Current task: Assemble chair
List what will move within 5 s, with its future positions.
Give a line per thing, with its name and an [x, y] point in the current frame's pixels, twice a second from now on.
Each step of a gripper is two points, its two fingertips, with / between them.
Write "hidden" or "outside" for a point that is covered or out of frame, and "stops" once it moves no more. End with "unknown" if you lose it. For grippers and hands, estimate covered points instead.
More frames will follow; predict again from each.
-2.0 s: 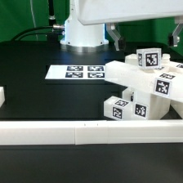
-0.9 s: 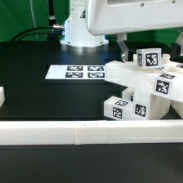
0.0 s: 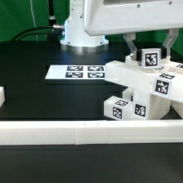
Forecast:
white tagged cube nut: [149, 59] [148, 59] [147, 60] [147, 60] [148, 61] [148, 61] [148, 61] [148, 61] [148, 61] [147, 61] [146, 61]
gripper: [141, 60]/[159, 58] [138, 59]/[157, 59] [140, 59]/[155, 61] [140, 59]/[150, 62] [136, 58]/[152, 64] [130, 59]/[160, 63] [123, 60]/[164, 61] [123, 62]/[163, 61] [129, 62]/[159, 61] [135, 62]/[153, 62] [139, 62]/[155, 63]

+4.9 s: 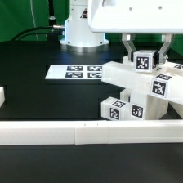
gripper: [138, 62]/[155, 63] [142, 61]/[157, 63] [147, 62]/[154, 64] [142, 61]/[157, 64] [136, 62]/[164, 64] [131, 59]/[171, 59] [126, 60]/[167, 60] [136, 60]/[156, 60] [138, 60]/[157, 60] [141, 60]/[158, 61] [145, 59]/[159, 61]

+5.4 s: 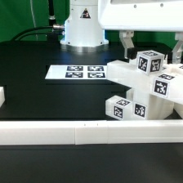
gripper: [135, 59]/[169, 62] [131, 59]/[173, 60] [132, 60]/[170, 59] [138, 60]/[162, 59] [142, 60]/[159, 60] [142, 59]/[160, 60] [145, 59]/[161, 61] [147, 60]/[160, 61] [140, 59]/[175, 61] [137, 60]/[179, 60] [133, 61]/[173, 59]

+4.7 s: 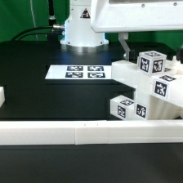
white tagged cube nut: [152, 63] [152, 63] [152, 63] [150, 63] [149, 64] [149, 64] [149, 64] [149, 64] [148, 63] [148, 63] [146, 63]
white chair assembly: [151, 89] [151, 89] [151, 89] [151, 89] [152, 90] [152, 90] [152, 90] [153, 90] [154, 90] [155, 91] [156, 91]
gripper: [135, 60]/[177, 59] [132, 61]/[170, 59] [143, 61]/[160, 60] [141, 60]/[160, 60] [142, 61]/[159, 62] [139, 60]/[165, 62] [131, 60]/[174, 60] [129, 61]/[170, 59] [130, 61]/[167, 59] [140, 61]/[158, 60] [137, 61]/[156, 61]

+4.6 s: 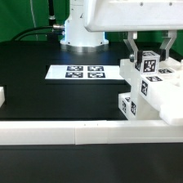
white tagged cube nut: [148, 63] [145, 63] [143, 63] stops
white chair assembly: [155, 91] [156, 91] [158, 92] stops
gripper: [141, 61]/[157, 60] [136, 61]/[154, 61] [128, 61]/[157, 61] [132, 46]/[173, 44] [130, 48]/[171, 47] [141, 48]/[176, 45] [143, 50]/[177, 48] [146, 59]/[177, 57] [137, 65]/[166, 64] [138, 70]/[166, 69] [135, 76]/[162, 75]

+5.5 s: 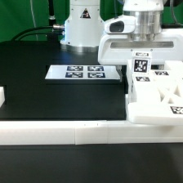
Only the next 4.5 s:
white tagged cube nut: hidden hidden hidden [162, 48] [172, 39] [181, 35] [181, 37] [181, 44] [181, 52] [181, 54]
gripper: [127, 82]/[154, 81] [131, 82]/[148, 82] [136, 80]/[147, 80] [159, 45]/[172, 43] [161, 42]/[174, 40] [174, 38]/outside [181, 41]/outside [180, 47]/outside [179, 58]/outside [177, 58]/outside

